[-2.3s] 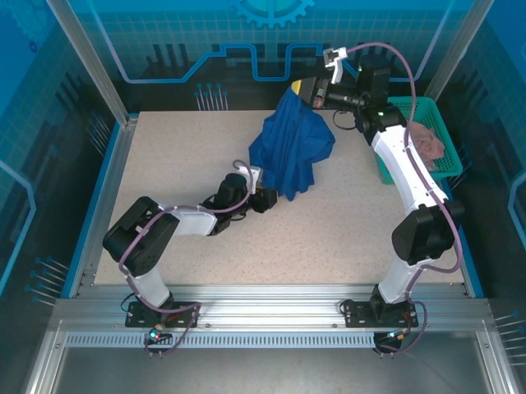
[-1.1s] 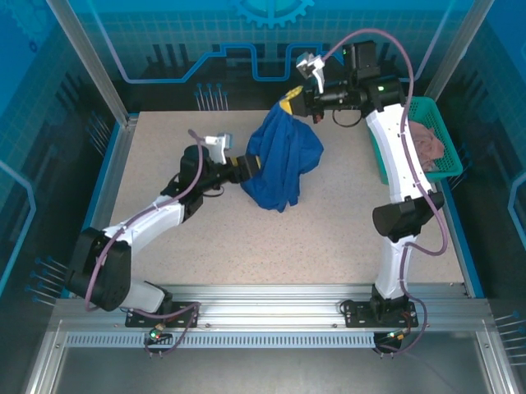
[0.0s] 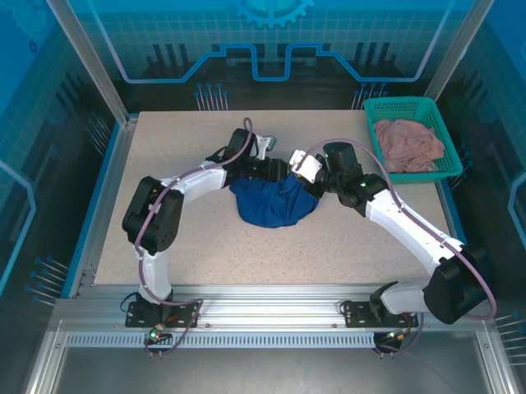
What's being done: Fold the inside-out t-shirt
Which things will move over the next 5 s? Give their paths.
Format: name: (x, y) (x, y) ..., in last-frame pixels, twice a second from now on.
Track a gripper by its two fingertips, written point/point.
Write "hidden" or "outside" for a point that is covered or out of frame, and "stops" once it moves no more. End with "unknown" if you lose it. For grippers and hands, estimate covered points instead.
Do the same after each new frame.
blue t-shirt: (275, 198) (285, 181) (294, 164) (329, 192) (329, 193) (307, 160) (285, 151) (280, 185) (278, 203) stops
robot's left gripper: (277, 172)/(287, 172) (257, 138)/(257, 138) (240, 146)/(245, 143) (259, 163)/(273, 160) (308, 179)/(319, 177) (284, 144)/(284, 144) (231, 104)/(231, 103) (237, 158)/(237, 158) (223, 193)/(234, 190) (231, 205)/(244, 203) (252, 195)/(254, 195)
robot's right gripper: (300, 173)/(300, 173) (332, 134)/(333, 134) (341, 118)/(341, 118) (335, 142)/(335, 142) (333, 142)/(334, 142) (353, 106)/(353, 106) (352, 119)/(352, 119) (335, 171)/(335, 171) (315, 237)/(315, 237) (315, 241)/(315, 241) (313, 237)/(314, 237)

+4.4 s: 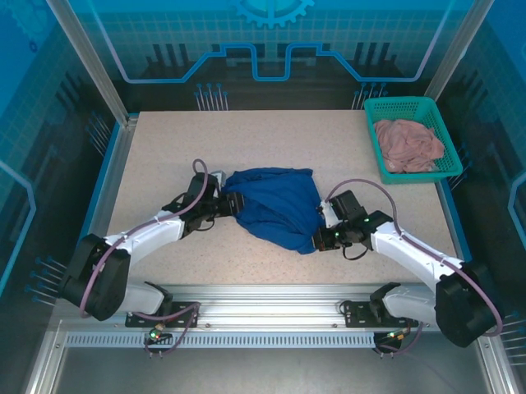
blue t-shirt: (279, 205) (280, 206) (271, 172) (271, 145) (291, 157) (314, 187) (316, 190) (313, 178) (297, 160) (274, 163) (264, 170)
robot's left gripper: (228, 203)/(240, 201) (246, 201)/(253, 199) (239, 128)/(239, 128) (269, 102)/(269, 102) (252, 116)/(255, 115) (250, 169)/(260, 165) (269, 169)/(279, 166) (285, 162)/(285, 162) (264, 95)/(264, 95) (262, 103)/(262, 103) (248, 94)/(248, 94)
robot's right gripper: (315, 242)/(316, 242) (314, 238)/(314, 238) (341, 160)/(341, 160) (323, 130)/(323, 130) (325, 112)/(326, 112) (312, 128)/(312, 128) (313, 131)/(313, 130) (322, 126)/(322, 126) (355, 85)/(356, 85) (308, 174)/(325, 168) (295, 208)/(310, 204)

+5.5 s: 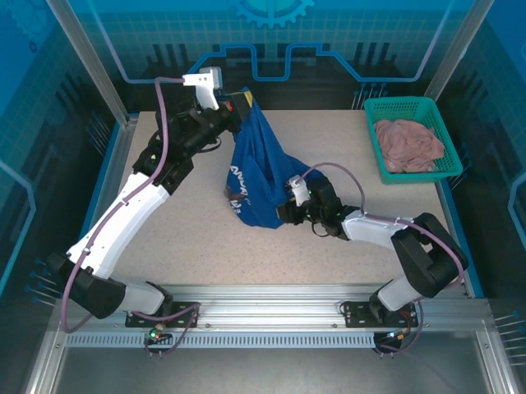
blue t-shirt: (265, 171) (290, 144) (311, 118) (306, 123) (302, 179) (301, 190) (301, 190) (299, 191) (298, 191) (302, 192) (307, 190)
robot's left gripper: (248, 94)/(248, 94) (216, 76)/(216, 76) (216, 59)/(216, 59) (214, 97)/(214, 97) (230, 182)/(230, 182) (232, 179)/(232, 179) (230, 178)/(230, 178) (212, 189)/(221, 186) (244, 210)/(262, 213) (271, 198)/(271, 198) (278, 201)/(278, 201)
robot's right gripper: (278, 208)/(286, 204) (363, 101)/(363, 101) (367, 73)/(367, 73) (361, 90)/(362, 90) (312, 204)/(324, 198) (264, 218)/(273, 205) (269, 210)/(269, 210) (270, 187)/(270, 187) (270, 184)/(270, 184) (284, 181)/(285, 181) (291, 208)/(306, 199)

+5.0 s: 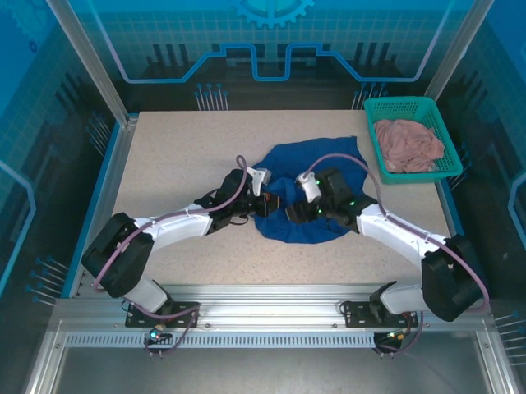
robot's left gripper: (278, 201)/(278, 201) (266, 198)/(267, 198) (234, 199)/(249, 200) (261, 212)/(272, 215) (266, 195)/(280, 199) (274, 194)/(275, 194) (274, 196)/(274, 196) (272, 200)/(272, 200) (271, 200)/(271, 200) (261, 191)/(262, 192) (254, 198)/(266, 205)
robot's right gripper: (290, 209)/(306, 200) (292, 210)/(293, 209) (285, 205)/(285, 205) (287, 200)/(287, 200) (288, 196)/(288, 196) (302, 186)/(303, 186) (306, 191)/(315, 186) (284, 204)/(289, 197) (279, 198)/(279, 198) (287, 197)/(287, 197) (287, 193)/(287, 193)

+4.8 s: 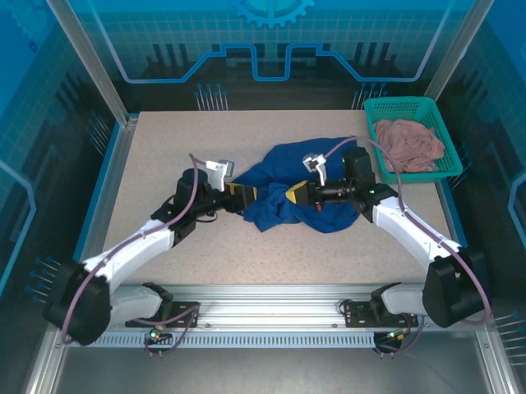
robot's left gripper: (244, 188)/(256, 191) (265, 202)/(276, 208) (274, 202)/(275, 202) (272, 203)/(272, 203) (271, 203)/(271, 203) (271, 203)/(271, 203) (268, 200)/(269, 200) (263, 197)/(266, 198) (261, 203)/(273, 211) (272, 204)/(281, 211) (279, 201)/(279, 201)
robot's right gripper: (288, 194)/(288, 194) (287, 192)/(287, 192) (301, 181)/(301, 181) (300, 193)/(308, 188) (288, 204)/(296, 197) (287, 204)/(294, 199) (292, 195)/(292, 195) (296, 194)/(296, 194) (295, 193)/(295, 193) (295, 192)/(295, 192) (314, 196)/(315, 196)

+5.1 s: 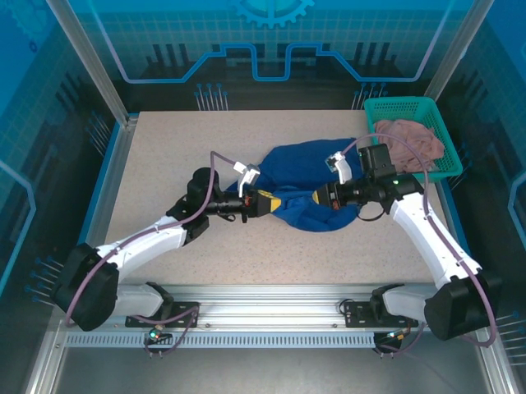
blue t-shirt: (304, 182) (300, 191) (300, 191) (300, 191) (300, 191) (298, 195) (297, 204) (300, 206) (299, 196) (298, 191) (297, 188)
robot's left gripper: (280, 201)/(280, 202) (280, 210)/(280, 210) (277, 209)/(277, 210) (277, 208)/(277, 208) (273, 202)/(275, 204) (271, 201)/(274, 204) (265, 202)/(271, 206) (272, 222)/(282, 228) (257, 221)/(271, 225) (239, 194)/(254, 193) (237, 189)/(254, 188)
robot's right gripper: (315, 197)/(315, 197) (309, 196)/(314, 194) (289, 213)/(294, 204) (287, 211)/(288, 210) (292, 213)/(292, 213) (290, 211)/(290, 211) (298, 248)/(303, 244) (301, 243)/(313, 239) (292, 227)/(294, 227) (293, 199)/(302, 198) (289, 230)/(299, 224)

